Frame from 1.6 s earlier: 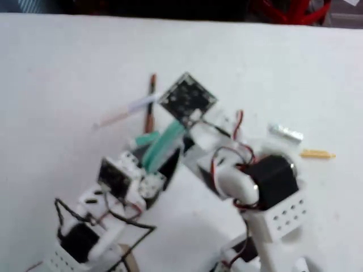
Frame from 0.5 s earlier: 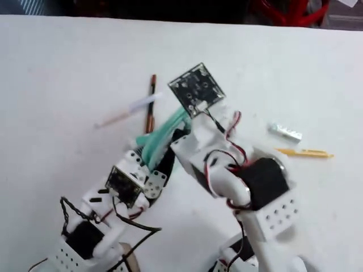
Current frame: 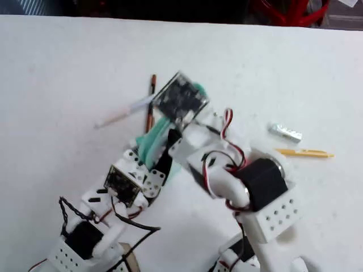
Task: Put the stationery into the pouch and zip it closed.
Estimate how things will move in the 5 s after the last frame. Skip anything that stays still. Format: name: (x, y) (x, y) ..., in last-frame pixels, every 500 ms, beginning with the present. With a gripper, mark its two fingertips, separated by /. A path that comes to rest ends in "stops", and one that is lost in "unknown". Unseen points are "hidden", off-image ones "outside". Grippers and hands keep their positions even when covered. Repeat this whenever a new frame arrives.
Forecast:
mesh pouch with teal zipper: (174, 133) (178, 133) (183, 129) (187, 123) (185, 125) (182, 128) (179, 130) stops
left gripper: (166, 138)/(172, 142) (167, 139)/(174, 144) (168, 139)/(175, 144) (167, 139)/(175, 144) (167, 139)/(174, 144) (166, 139)/(173, 146) (166, 140)/(172, 147) (165, 140)/(184, 154) (164, 139)/(189, 156) (164, 141)/(180, 153) (163, 142)/(172, 150)
right gripper: (171, 129)/(177, 125) (161, 150)/(166, 146) (155, 164)/(159, 159) (157, 162)/(164, 148) (166, 151)/(175, 129) (174, 138)/(183, 123) (174, 133)/(183, 123) (180, 129)/(187, 122) (179, 131)/(184, 126) (170, 137)/(176, 129) (166, 142)/(177, 125)

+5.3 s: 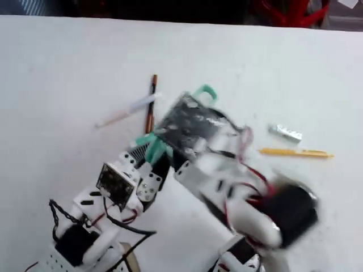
mesh pouch with teal zipper: (180, 130) (182, 130) (185, 127) (192, 117) (190, 114) stops
white eraser: (285, 133) hidden hidden hidden (286, 135) (287, 139) (289, 141) (278, 126) (248, 87) (218, 48) (208, 49)
yellow pen: (297, 153) (297, 153) (297, 153) (297, 153) (297, 153) (297, 154) (297, 157) (297, 161) stops
left gripper: (160, 142)/(169, 148) (163, 142)/(171, 148) (168, 139)/(175, 144) (181, 126)/(187, 131) stops
right gripper: (166, 145)/(184, 122) (225, 134)/(244, 120) (272, 127)/(293, 120) (274, 131)/(295, 122) (277, 135)/(295, 126) (279, 139)/(294, 130) (281, 141)/(292, 133) (268, 125)/(279, 118) (237, 83)/(252, 79) (207, 42)/(224, 41) (197, 45)/(214, 42)

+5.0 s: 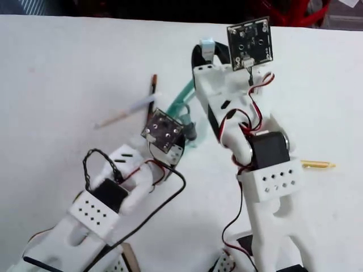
mesh pouch with teal zipper: (190, 114) (190, 114) (185, 116) (181, 118) (180, 119) (177, 118) (177, 115) stops
white eraser: (208, 49) (209, 49) (211, 56) (207, 60) (205, 62) hidden hidden hidden hidden hidden hidden
left gripper: (179, 124)/(185, 129) (170, 124)/(194, 145) (158, 120)/(183, 134) (151, 124)/(174, 130) (148, 125)/(165, 127) (148, 124)/(164, 125) (147, 124)/(167, 126) (147, 125)/(169, 128) (147, 127)/(170, 130) stops
right gripper: (197, 45)/(214, 42) (199, 45)/(216, 44) (201, 52)/(217, 51) (197, 57)/(214, 55) (194, 63)/(212, 60) (192, 75)/(214, 68) (213, 72)/(233, 67) (239, 94)/(255, 87) (264, 134)/(276, 122) (286, 167)/(292, 152) (287, 163)/(290, 156)

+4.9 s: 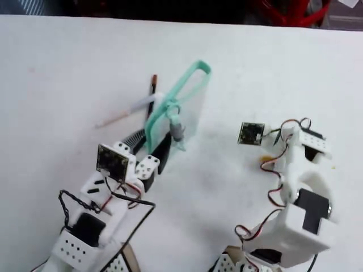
mesh pouch with teal zipper: (177, 113) (177, 113) (177, 113) (177, 113) (177, 113) (177, 113) (177, 113) (157, 101) (106, 107) (55, 114) (48, 113)
yellow pen: (298, 163) (300, 158) hidden hidden (206, 35) (197, 44) hidden hidden hidden hidden hidden
left gripper: (147, 129)/(170, 131) (147, 129)/(170, 131) (147, 129)/(170, 131) (147, 129)/(170, 131) (147, 129)/(170, 131) (147, 129)/(170, 131) (147, 129)/(170, 131) (134, 123)/(148, 121) (88, 131)/(100, 127) (41, 139)/(53, 134) (35, 137)/(46, 132)
right gripper: (286, 165)/(290, 157) (288, 158)/(292, 151) (255, 116)/(260, 112) (229, 39)/(239, 37) (204, 10)/(217, 10) (192, 27)/(205, 28) (188, 52)/(231, 47) (234, 76)/(269, 71) (198, 108)/(215, 97) (163, 140)/(161, 123) (150, 149)/(142, 132)

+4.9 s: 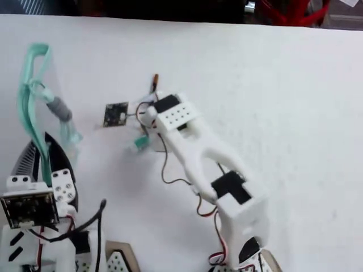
mesh pouch with teal zipper: (48, 113) (49, 113) (49, 112) (49, 111) (78, 107) (165, 112) (172, 119) (178, 118) (194, 116) (188, 122) (176, 130)
green and white glue stick: (142, 142) (138, 142) hidden hidden hidden (212, 90) hidden (231, 122) (230, 127) stops
left gripper: (35, 138)/(45, 133) (37, 136)/(47, 131) (37, 135)/(48, 130) (37, 135)/(47, 129) (63, 128)/(74, 124) (143, 126)/(156, 126) (151, 129)/(164, 128) (158, 121)/(169, 120) (177, 118)/(186, 119) (173, 124)/(185, 129) (162, 131)/(179, 140)
right gripper: (151, 149)/(142, 131) (145, 151)/(138, 135) (139, 152)/(134, 138) (136, 151)/(131, 139) (155, 132)/(152, 120) (211, 102)/(222, 94) (237, 115)/(248, 112) (227, 122)/(241, 120) (222, 127)/(236, 125) stops

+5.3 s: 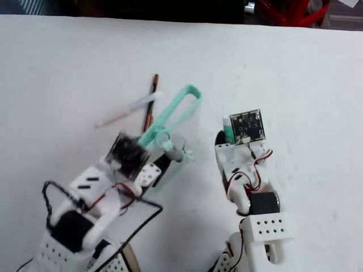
green and white glue stick: (229, 129) (228, 130) (235, 120) (221, 96) (189, 70) (183, 75) (178, 79) (180, 87) (188, 96) (188, 101) hidden
left gripper: (156, 136)/(175, 147) (143, 138)/(167, 149) (139, 140)/(158, 145) (141, 140)/(158, 145) (147, 138)/(169, 151) (143, 137)/(167, 149) (140, 136)/(166, 148) (139, 136)/(166, 147) (140, 136)/(166, 148) (139, 136)/(166, 148) (137, 137)/(164, 145)
right gripper: (221, 130)/(235, 128) (221, 132)/(234, 129) (227, 120)/(242, 118) (210, 94)/(229, 90) (174, 65)/(198, 56) (170, 70)/(191, 62) (166, 76)/(185, 68) (169, 82)/(187, 75) (175, 90)/(197, 84) (173, 99)/(200, 91) (174, 99)/(207, 82)

